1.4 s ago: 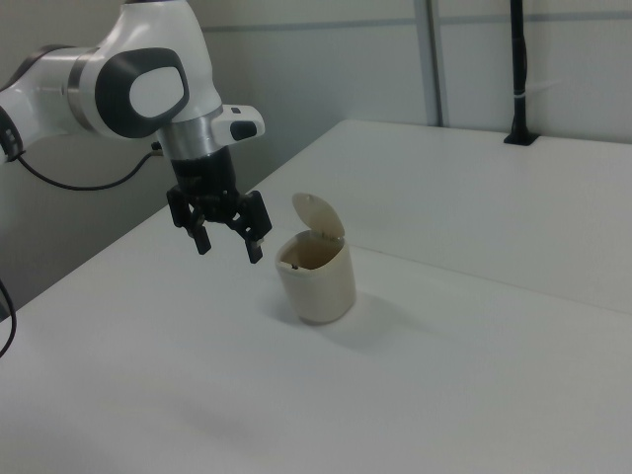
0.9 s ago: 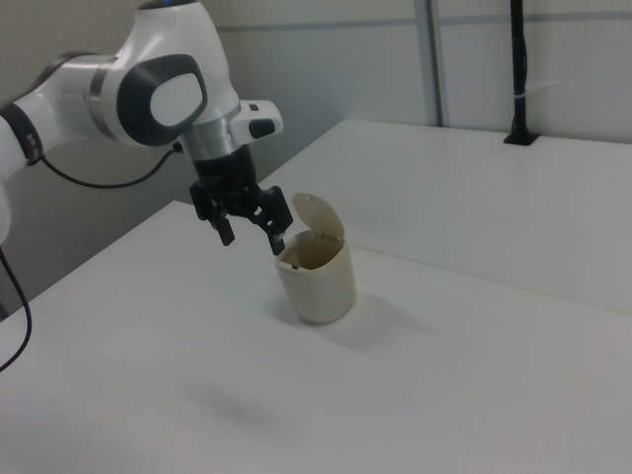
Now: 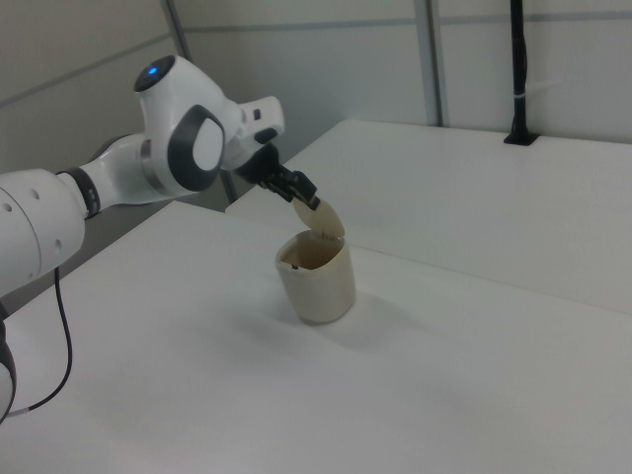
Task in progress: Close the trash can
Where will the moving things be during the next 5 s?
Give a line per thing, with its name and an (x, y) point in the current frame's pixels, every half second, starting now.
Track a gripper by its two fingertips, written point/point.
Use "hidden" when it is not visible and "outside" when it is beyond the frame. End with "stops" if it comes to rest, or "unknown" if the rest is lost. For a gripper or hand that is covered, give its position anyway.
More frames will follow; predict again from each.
beige trash can lid: (318, 215) (318, 215) (318, 215) (318, 217) (317, 227) (316, 237) (315, 243) (312, 247) stops
gripper: (318, 206)/(293, 198) (301, 185)/(297, 184) (306, 179)/(305, 179) (317, 192)/(317, 192) (314, 209)/(313, 209) (290, 231)/(290, 231) (299, 264)/(299, 264) (299, 264)/(299, 264) (299, 222)/(298, 222) (273, 221)/(271, 221) (247, 244)/(223, 237)

